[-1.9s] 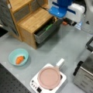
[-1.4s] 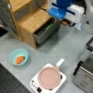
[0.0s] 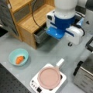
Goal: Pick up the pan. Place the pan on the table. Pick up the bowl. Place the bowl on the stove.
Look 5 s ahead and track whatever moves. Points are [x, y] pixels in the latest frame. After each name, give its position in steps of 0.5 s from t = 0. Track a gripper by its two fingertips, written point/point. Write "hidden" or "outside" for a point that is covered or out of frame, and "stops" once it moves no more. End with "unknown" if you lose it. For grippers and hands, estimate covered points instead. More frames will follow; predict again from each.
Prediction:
gripper: [57, 37]/[69, 44] [58, 43]/[69, 50] [57, 48]/[68, 56] [57, 50]/[68, 58] [57, 51]/[66, 60] [57, 54]/[66, 63] [55, 57]/[65, 65] [55, 58]/[65, 66] [55, 59]/[64, 66] [55, 59]/[64, 67] [56, 60]/[63, 66]

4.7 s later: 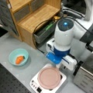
pink pan with white handle: [50, 77] [50, 77] [48, 75] [49, 72] [51, 67] [53, 65] [58, 64] [58, 60] [59, 57] [59, 54] [59, 54]
gripper: [55, 59]/[64, 67] [57, 61]/[62, 65] [58, 61]/[60, 63] [59, 58]/[61, 60] [60, 52]/[63, 53] [60, 49]/[63, 51] [62, 47]/[65, 48] [62, 43]/[65, 44] [63, 39]/[65, 40] [63, 39]/[65, 40] [64, 40]/[67, 42]

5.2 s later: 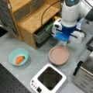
gripper: [65, 41]/[67, 42] [66, 40]/[68, 41] [66, 40]/[68, 41] [66, 40]/[68, 41] [66, 40]/[68, 41] [66, 40]/[68, 41] [66, 40]/[68, 41] [65, 40]/[69, 42] [62, 38]/[72, 44] [62, 37]/[72, 43] [62, 34]/[72, 40]

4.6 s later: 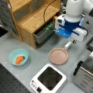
gripper: [63, 36]/[73, 42] [60, 34]/[71, 40] [55, 35]/[67, 42] [52, 33]/[64, 40] [44, 32]/[57, 37] [34, 31]/[47, 36] [23, 34]/[36, 38] [13, 40]/[26, 43] [9, 44]/[22, 48] [6, 43]/[18, 47] [6, 39]/[17, 43]

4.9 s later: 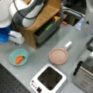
teal bowl: [19, 57] [19, 57] [19, 57] [19, 57] [19, 57] [19, 57] [19, 57] [19, 57] [20, 57] [21, 55] [26, 59]
orange toy carrot: [20, 60] [20, 60] [20, 60] [20, 60] [20, 60] [21, 60] [21, 60] [20, 60] [21, 60] [23, 60] [27, 64]
gripper: [5, 39]/[16, 44] [9, 41]/[19, 46] [10, 45]/[19, 50] [9, 48]/[18, 53] [9, 50]/[17, 55] [9, 50]/[18, 56] [11, 51]/[17, 55] [13, 53]/[14, 54] [13, 52]/[14, 53] [14, 50]/[14, 50] [16, 51]/[16, 51]

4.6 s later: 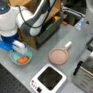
teal bowl: [21, 55] [27, 60] [33, 65] [38, 70] [44, 73] [50, 75] [52, 77] [50, 76] [50, 76] stops
orange toy carrot: [23, 60] [29, 65] [34, 70] [40, 75] [46, 78] [51, 80] [53, 82] [52, 82] stops
gripper: [14, 50]/[14, 50] [16, 52]/[17, 52] [22, 57]/[23, 57] [30, 63]/[30, 63] [36, 66]/[36, 66] [41, 68]/[42, 68] [44, 70]/[44, 70] [42, 69]/[43, 70] [39, 66]/[44, 71] [37, 65]/[47, 73] [37, 61]/[47, 69]

